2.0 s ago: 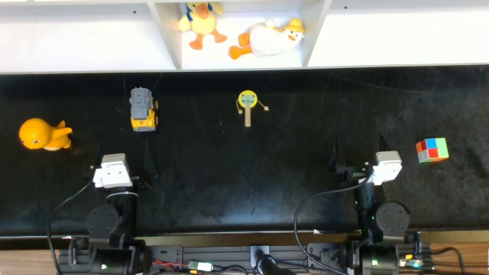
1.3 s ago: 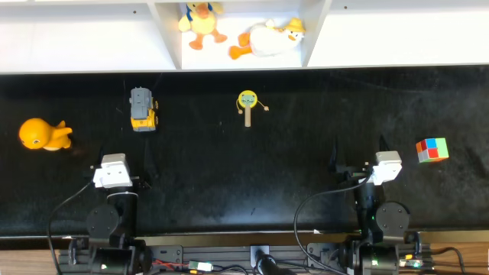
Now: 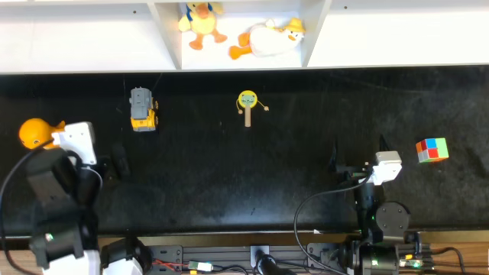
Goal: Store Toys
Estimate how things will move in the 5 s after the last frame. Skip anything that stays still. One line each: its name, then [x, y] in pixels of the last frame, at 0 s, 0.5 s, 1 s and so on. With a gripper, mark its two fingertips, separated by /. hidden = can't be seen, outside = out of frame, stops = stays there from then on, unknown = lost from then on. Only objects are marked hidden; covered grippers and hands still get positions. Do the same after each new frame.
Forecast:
orange rubber dinosaur toy: [45, 135] [45, 135] [45, 135] [45, 135] [45, 135] [45, 135] [45, 135] [45, 135] [45, 135] [45, 135] [46, 108]
robot's left gripper: [79, 149]/[122, 141] [64, 141]/[105, 141] [40, 148]/[82, 144] [14, 167]/[56, 156] [2, 160]/[44, 150] [6, 149]/[47, 142] [9, 142]/[51, 138] [9, 141]/[51, 138] [12, 133]/[53, 131] [32, 130]/[42, 130] [18, 110]/[25, 110]

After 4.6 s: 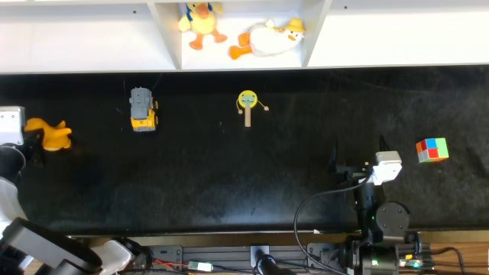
orange rubber dinosaur toy: [45, 135] [46, 102] [45, 75] [39, 66] [41, 61] [34, 50] [42, 45] [44, 42] [43, 41] stops
robot's left gripper: [34, 131]/[42, 130] [19, 99]/[26, 99] [25, 74]/[30, 73] [23, 63]/[29, 62] [26, 57]/[31, 57] [19, 45]/[25, 44] [30, 41]/[35, 40] [30, 39]/[35, 39] [39, 30]/[45, 30] [26, 30]/[52, 29] [20, 32]/[63, 30]

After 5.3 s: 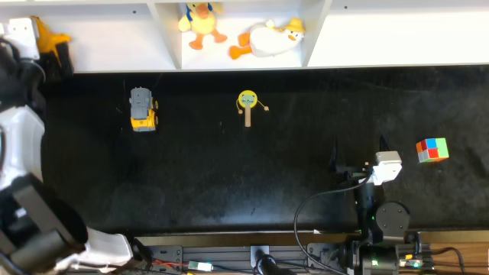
grey and yellow toy truck: [143, 110] [143, 110] [143, 110] [143, 110] [143, 110] [142, 110] [140, 107] [135, 98] [131, 82] [129, 64] [128, 49]
robot's left gripper: [21, 48]/[63, 45] [53, 96]/[92, 91] [101, 116]/[138, 114] [121, 114]/[158, 112] [121, 116]/[155, 112] [129, 114]/[151, 111] [131, 112]/[148, 110] [122, 100]/[138, 98] [120, 87]/[136, 85] [118, 61]/[134, 59] [118, 51]/[133, 49]

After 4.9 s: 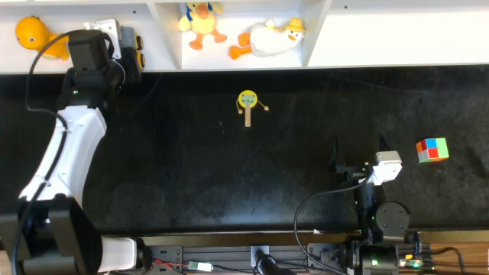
robot's left gripper: [118, 53]/[134, 51] [117, 47]/[133, 45] [108, 51]/[145, 46] [96, 68]/[136, 62] [102, 129]/[142, 123] [93, 135]/[136, 131] [97, 144]/[139, 140] stops
robot's right gripper: [339, 137]/[381, 135] [339, 137]/[381, 135] [339, 137]/[381, 135] [339, 137]/[381, 135] [339, 137]/[381, 135] [339, 137]/[381, 135] [339, 137]/[381, 135] [339, 137]/[381, 135] [339, 137]/[381, 136] [329, 139]/[370, 145] [300, 126]/[343, 134]

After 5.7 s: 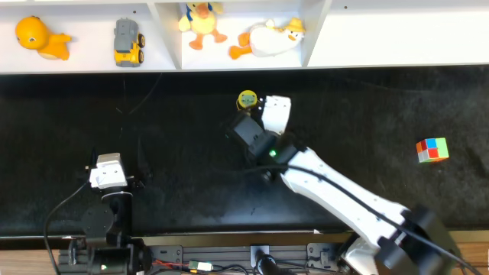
yellow rattle drum with wooden handle: [248, 105] [248, 105] [248, 105] [248, 105] [248, 105] [248, 105] [251, 105] [314, 119] [350, 110] [353, 64] [351, 36]
robot's right gripper: [253, 128]/[291, 133] [236, 127]/[271, 127] [238, 122]/[270, 123] [239, 124]/[272, 123] [248, 126]/[262, 125] [252, 126]/[256, 125] [257, 127]/[261, 126] [314, 146]/[318, 147] [348, 136]/[352, 136] [357, 89]/[362, 88] [344, 59]/[349, 58]

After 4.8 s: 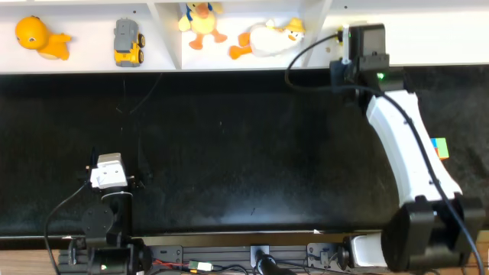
yellow rattle drum with wooden handle: [355, 36] [347, 35] [339, 34] [331, 34] stops
robot's right gripper: [349, 68]/[354, 67] [338, 55]/[343, 54] [330, 58]/[346, 53] [332, 72]/[359, 64] [343, 133]/[384, 126] [345, 138]/[387, 131] [346, 137]/[388, 130] [381, 158]/[423, 159] [422, 184]/[465, 185] [432, 184]/[471, 183] [425, 163]/[465, 159]

